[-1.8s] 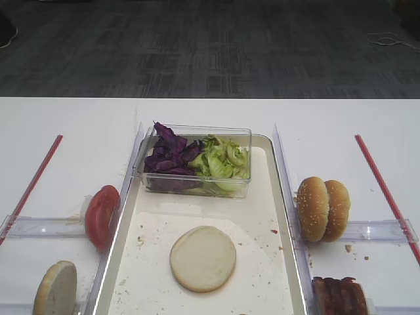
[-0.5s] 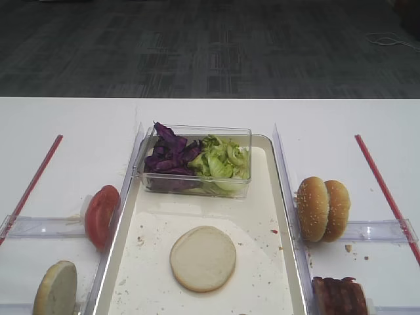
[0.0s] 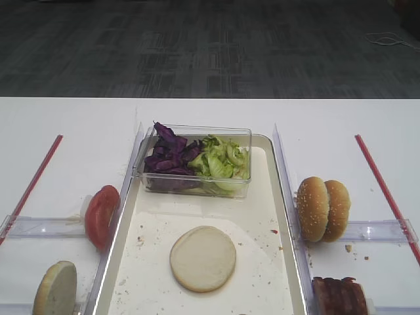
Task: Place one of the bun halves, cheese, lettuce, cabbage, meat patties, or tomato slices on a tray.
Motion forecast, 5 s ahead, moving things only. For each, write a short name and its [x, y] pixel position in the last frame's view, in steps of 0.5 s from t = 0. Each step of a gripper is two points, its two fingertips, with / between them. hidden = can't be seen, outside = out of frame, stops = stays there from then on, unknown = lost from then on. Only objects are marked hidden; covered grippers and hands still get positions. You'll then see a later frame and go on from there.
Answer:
robot's right gripper: outside outside outside outside outside [419, 238]/outside [406, 170]/outside [378, 154]/[402, 155] [330, 133]/[352, 133] [227, 149]/[248, 144] [202, 164]/[223, 158]

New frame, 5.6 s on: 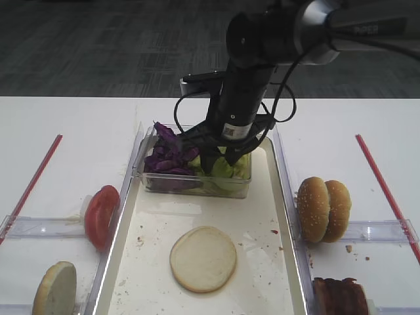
green lettuce leaf: [222, 171] [218, 154] [215, 138] [213, 122] [228, 126] [273, 161] [263, 174] [221, 210] [208, 241] [206, 252] [207, 253]
robot's right gripper: [202, 171]/[222, 164] [212, 172]/[215, 171] [205, 141]/[208, 140] [202, 111]/[205, 111] [211, 115]/[214, 114] [262, 159]/[266, 158] [249, 165]/[252, 163] [197, 204]/[200, 202] [190, 238]/[193, 236] [193, 254]/[196, 251] [182, 264]/[208, 241]

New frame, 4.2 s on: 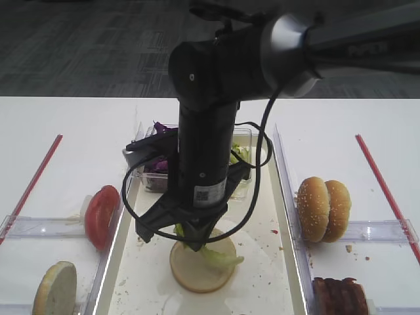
robot's right gripper: [189, 247]/[192, 244] [193, 254]/[198, 250] [179, 265]/[209, 239] [177, 243]/[205, 219] [180, 218]/[208, 193] [208, 187]/[236, 169] [319, 138]/[350, 132] [367, 131]/[402, 129] [368, 139]/[403, 138] [419, 220]/outside outside

